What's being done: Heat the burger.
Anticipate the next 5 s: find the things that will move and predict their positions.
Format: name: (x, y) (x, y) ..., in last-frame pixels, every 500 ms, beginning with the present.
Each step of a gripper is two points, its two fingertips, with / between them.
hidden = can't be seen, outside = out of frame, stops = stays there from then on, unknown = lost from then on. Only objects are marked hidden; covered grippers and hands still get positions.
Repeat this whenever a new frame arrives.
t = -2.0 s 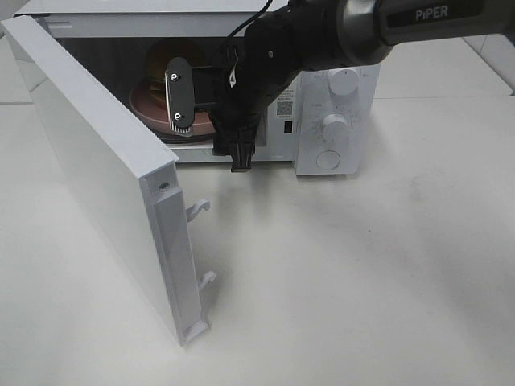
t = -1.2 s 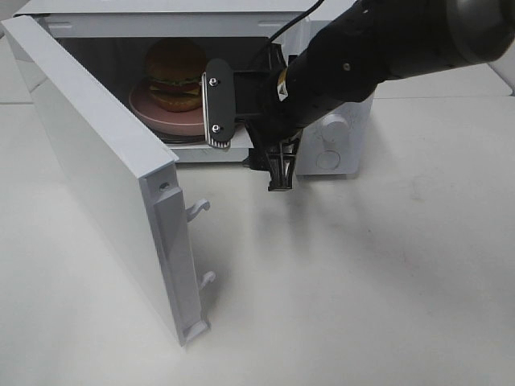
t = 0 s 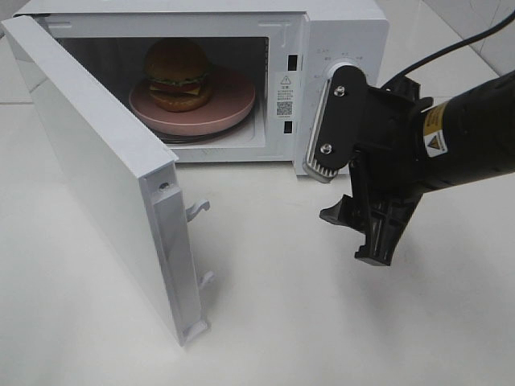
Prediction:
right gripper: (320, 215)/(328, 135) (366, 245)/(400, 174) (455, 282)/(483, 220) outside outside outside outside outside outside outside outside

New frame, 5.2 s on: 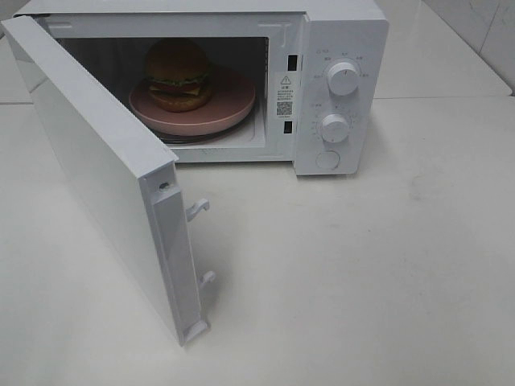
white microwave door: (106, 165) (106, 165) (106, 165) (106, 165) (106, 165) (106, 165) (106, 165) (132, 150) (158, 129) (167, 107) (167, 100)
left gripper: outside outside outside outside outside outside (39, 189)/(28, 150) (89, 170)/(77, 133) (141, 149)/(123, 117) (201, 127)/(174, 99) (250, 127)/(220, 100)

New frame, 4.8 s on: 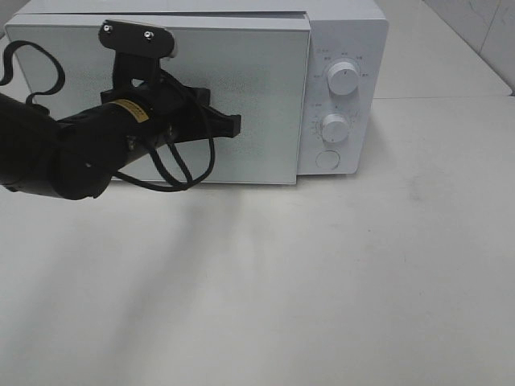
left gripper: (239, 125)/(209, 97) (266, 130)/(236, 104) (287, 129)/(256, 105) (287, 119)/(253, 95) (274, 172)/(219, 148) (221, 221)/(150, 194) (142, 205)/(66, 188) outside outside outside outside

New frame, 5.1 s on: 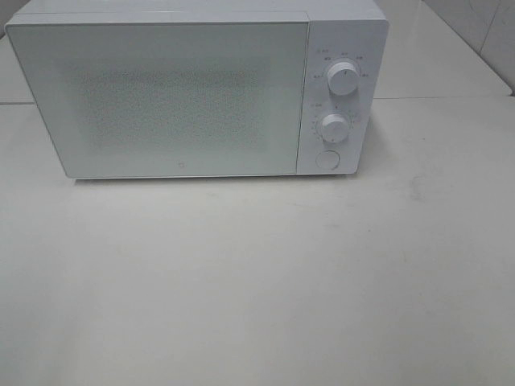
right gripper: outside outside outside outside outside outside outside outside (467, 121)/(513, 114) (444, 129)/(507, 122) (400, 145)/(461, 135)

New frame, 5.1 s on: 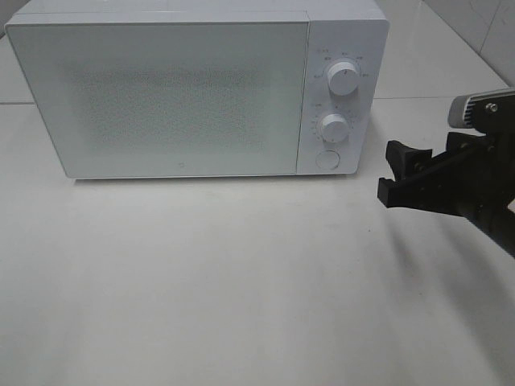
right gripper: (389, 148)/(451, 138) (355, 154)/(420, 148) (323, 150)/(386, 146) (314, 138)/(373, 136) (307, 133)/(364, 131) (308, 130)/(359, 129) (313, 126)/(354, 127) (319, 126)/(349, 127) (322, 121)/(346, 133) (329, 117)/(339, 139) (333, 115)/(334, 141)

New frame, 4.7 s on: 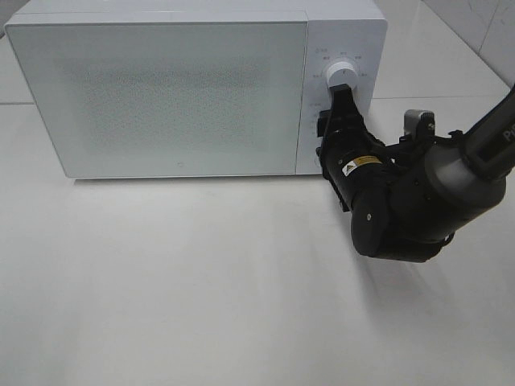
right gripper: (332, 115)/(336, 141) (334, 115)/(333, 141) (335, 115)/(331, 141) (335, 115)/(332, 141) (333, 117)/(326, 143) (331, 120)/(321, 146) (331, 137)/(317, 164) (344, 164)/(331, 196) (380, 176)/(377, 207) (434, 185)/(441, 207) outside

